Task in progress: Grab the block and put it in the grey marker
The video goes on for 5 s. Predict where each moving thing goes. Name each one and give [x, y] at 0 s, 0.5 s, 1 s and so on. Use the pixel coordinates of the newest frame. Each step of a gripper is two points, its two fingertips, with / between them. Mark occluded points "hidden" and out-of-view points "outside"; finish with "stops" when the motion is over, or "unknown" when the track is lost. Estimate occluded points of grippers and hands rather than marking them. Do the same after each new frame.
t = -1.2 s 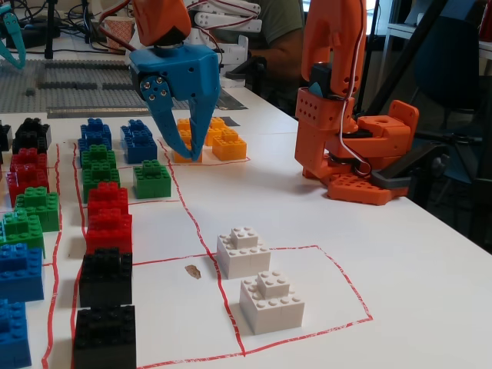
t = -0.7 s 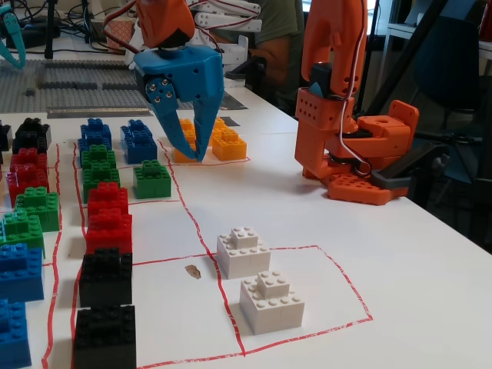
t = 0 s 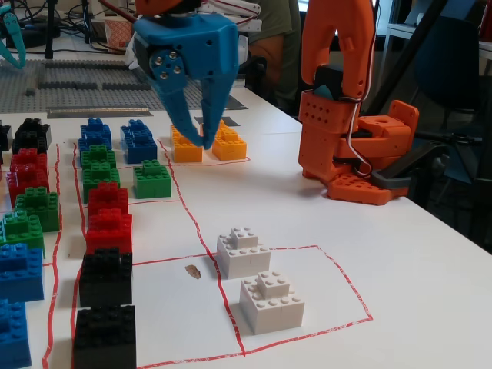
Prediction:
black lego block: [105, 339] [105, 339] [105, 339] [105, 339] [105, 339] [106, 339] [107, 339] [124, 335] [140, 276] [162, 180] [183, 99]
gripper: [205, 153]/[205, 153] [233, 199]/[233, 199] [199, 239]/[199, 239] [156, 281]/[142, 281] [142, 286]/[66, 287] [162, 335]/[88, 345] [153, 353]/[83, 364] [148, 357]/[103, 363] [169, 331]/[128, 341] [164, 159]/[128, 156] [194, 114]/[170, 116]

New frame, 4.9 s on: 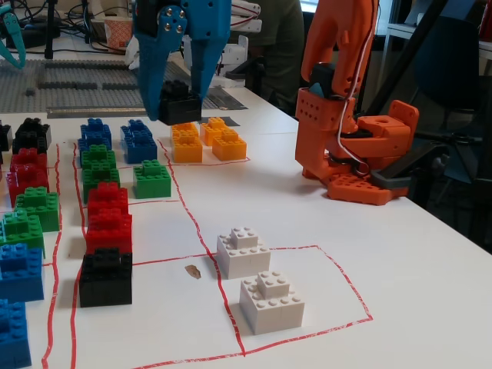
black lego block: [179, 104] [201, 80] [208, 93] [212, 104] [214, 111] stops
gripper: [190, 119]/[164, 121] [211, 93]/[191, 94] [221, 101]/[204, 102] [222, 107]/[206, 107] [228, 116]/[213, 116] [241, 115]/[201, 117] [220, 88]/[191, 88] [196, 111]/[196, 111] [173, 144]/[173, 144] [171, 153]/[171, 153] [172, 155]/[172, 155]

